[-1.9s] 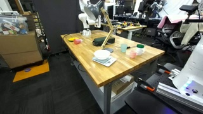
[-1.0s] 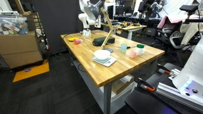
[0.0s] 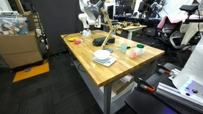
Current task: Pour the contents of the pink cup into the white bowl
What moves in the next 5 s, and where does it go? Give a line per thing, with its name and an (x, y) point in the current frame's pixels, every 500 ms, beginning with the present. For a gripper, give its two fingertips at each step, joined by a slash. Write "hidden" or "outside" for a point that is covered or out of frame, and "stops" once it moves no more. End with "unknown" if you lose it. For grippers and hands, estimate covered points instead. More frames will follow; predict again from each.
gripper: (146, 21)/(140, 19) (146, 21)/(140, 19) (145, 22)/(139, 19) (142, 25)/(136, 20) (141, 25)/(136, 21) (140, 28)/(134, 22) (141, 33)/(134, 27) (141, 33)/(134, 27) (143, 32)/(137, 25) (144, 35)/(139, 27) (144, 35)/(139, 27)

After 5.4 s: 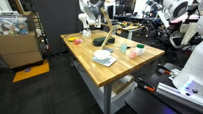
gripper: (143, 37)/(138, 29) (142, 40)/(139, 32) (142, 40)/(139, 32) (141, 42)/(139, 34) (140, 45)/(139, 38) (140, 46)/(139, 40) (140, 47)/(139, 41) (141, 52)/(139, 46) (139, 52)/(138, 47) (137, 52)/(137, 48) (137, 52)/(137, 48)

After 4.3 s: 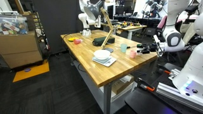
pink cup: (133, 54) (133, 54) (133, 54) (133, 54) (133, 54) (133, 54) (133, 54) (132, 54) (131, 54) (131, 54) (129, 53)
gripper: (137, 52)/(137, 48) (137, 52)/(137, 48) (137, 52)/(137, 48) (138, 53)/(138, 48) (139, 55)/(139, 49) (138, 54)/(139, 49) (137, 56)/(137, 51) (135, 55)/(136, 52) (135, 54)/(135, 53) (135, 53)/(135, 52) (133, 52)/(133, 51)

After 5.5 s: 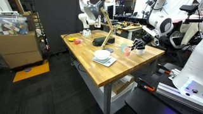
pink cup: (127, 52) (127, 52) (126, 51) (123, 50) (120, 49) (118, 49) (116, 48) (115, 49) (114, 49) stops
gripper: (131, 50)/(131, 49) (131, 50)/(130, 49) (131, 50)/(130, 49) (127, 48)/(126, 47) (123, 47)/(122, 47) (123, 48)/(122, 47) (120, 47)/(119, 46) (118, 48)/(117, 47) stops

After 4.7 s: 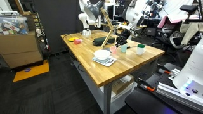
pink cup: (114, 50) (113, 50) (113, 49) (112, 49) (111, 49) (109, 48) (108, 47) (107, 46) (107, 47) stops
gripper: (117, 48)/(116, 47) (116, 48)/(115, 47) (114, 45)/(113, 45) (112, 46)/(111, 46) (111, 46)/(110, 45) (113, 44)/(112, 44) (108, 42)/(107, 42) (107, 42)/(106, 42) (107, 43)/(106, 44) stops

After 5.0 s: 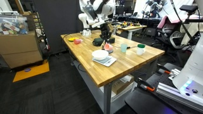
pink cup: (108, 47) (109, 47) (109, 47) (106, 46) (102, 45) (102, 44) (104, 41) (111, 45) (116, 51) (119, 52) (120, 52)
gripper: (108, 43)/(107, 44) (108, 43)/(107, 44) (109, 44)/(107, 44) (106, 42)/(105, 43) (101, 42)/(100, 42) (104, 40)/(103, 40) (107, 39)/(106, 38) (114, 43)/(113, 42) (120, 49)/(120, 49) (124, 51)/(123, 50) (124, 51)/(124, 50)

